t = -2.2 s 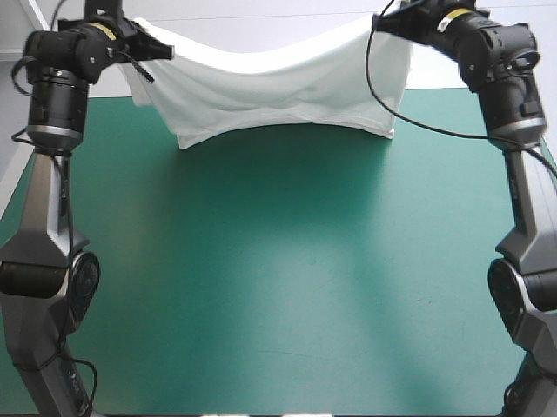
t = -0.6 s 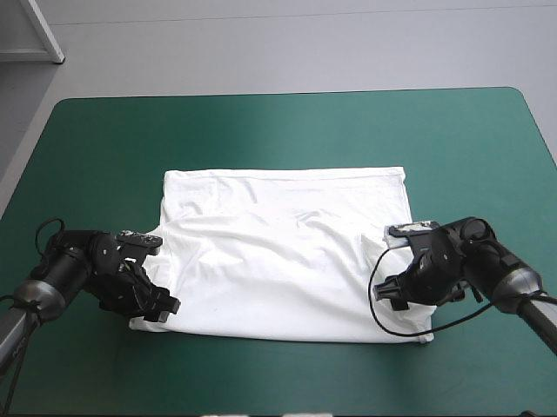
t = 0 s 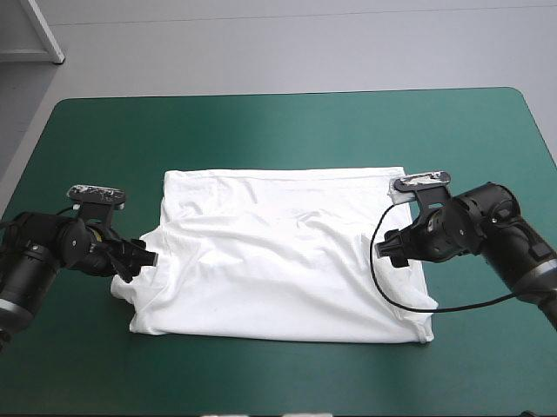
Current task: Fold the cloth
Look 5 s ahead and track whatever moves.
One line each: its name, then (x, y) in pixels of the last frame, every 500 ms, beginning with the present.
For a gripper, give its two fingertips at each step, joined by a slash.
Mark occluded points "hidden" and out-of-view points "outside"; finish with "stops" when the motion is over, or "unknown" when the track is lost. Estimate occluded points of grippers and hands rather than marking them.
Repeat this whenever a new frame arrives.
left gripper: (127, 281)/(136, 261) (136, 292)/(144, 273) (140, 287)/(143, 282) (111, 236)/(112, 232) (168, 250)/(168, 246) (198, 268)/(200, 261) (183, 289)/(192, 281) (165, 310)/(181, 301) (153, 326)/(174, 317) (154, 327)/(172, 324) (169, 327)/(174, 326)
right gripper: (393, 249)/(404, 266) (396, 261)/(406, 279) (398, 263)/(409, 281) (398, 262)/(408, 279) (396, 261)/(406, 277) (395, 260)/(406, 276) (398, 283)/(409, 299) (401, 308)/(412, 323) (403, 328)/(415, 343) (397, 324)/(416, 333) (406, 334)/(411, 337)

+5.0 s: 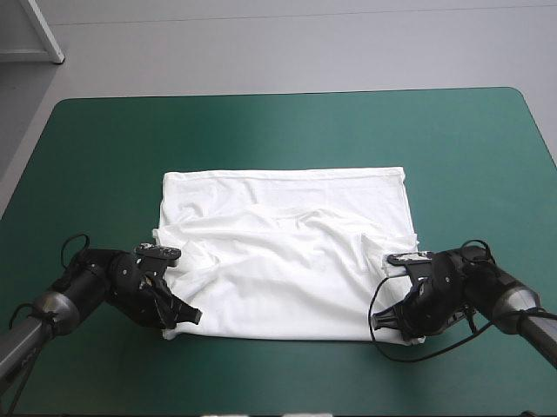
white cloth shirt: (288, 256) (288, 227) (287, 209) (287, 208) (287, 208) (287, 208) (287, 208) (287, 208) (286, 207) (277, 201) (261, 196)
left gripper: (170, 328)/(174, 326) (165, 235)/(169, 232) (167, 180)/(171, 177) (181, 184)/(186, 182) (212, 191)/(217, 189) (243, 198)/(248, 196) (264, 207)/(268, 205) (277, 217)/(281, 216) (280, 220)/(285, 218) (280, 220)/(285, 218) (276, 219)/(280, 217)
right gripper: (406, 334)/(411, 337) (402, 239)/(405, 243) (390, 180)/(393, 184) (369, 175)/(373, 179) (385, 179)/(389, 190) (400, 184)/(404, 201) (400, 189)/(403, 209) (388, 195)/(391, 213) (377, 206)/(378, 214) (362, 175)/(363, 179) (314, 144)/(315, 148)

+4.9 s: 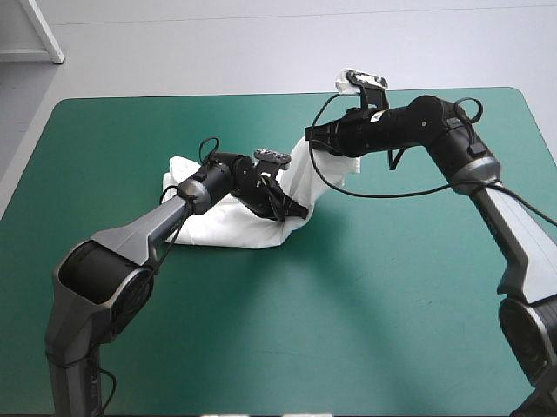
white cloth shirt: (261, 196) (256, 197) (226, 205) (215, 207) (213, 208) (213, 208) (219, 207) (247, 197) (358, 146) (409, 157) (458, 167)
left gripper: (280, 221)/(285, 219) (241, 211)/(245, 209) (139, 274)/(143, 272) (97, 348)/(101, 345) (91, 359)/(95, 355) stops
right gripper: (314, 144)/(315, 149) (308, 140)/(309, 144) (242, 156)/(244, 161) (172, 188)/(174, 194) (190, 199)/(198, 203) (222, 207)/(237, 207) (252, 209)/(269, 207) (277, 188)/(281, 189) (397, 140)/(401, 142) (445, 148)/(461, 149) (490, 155)/(517, 156)

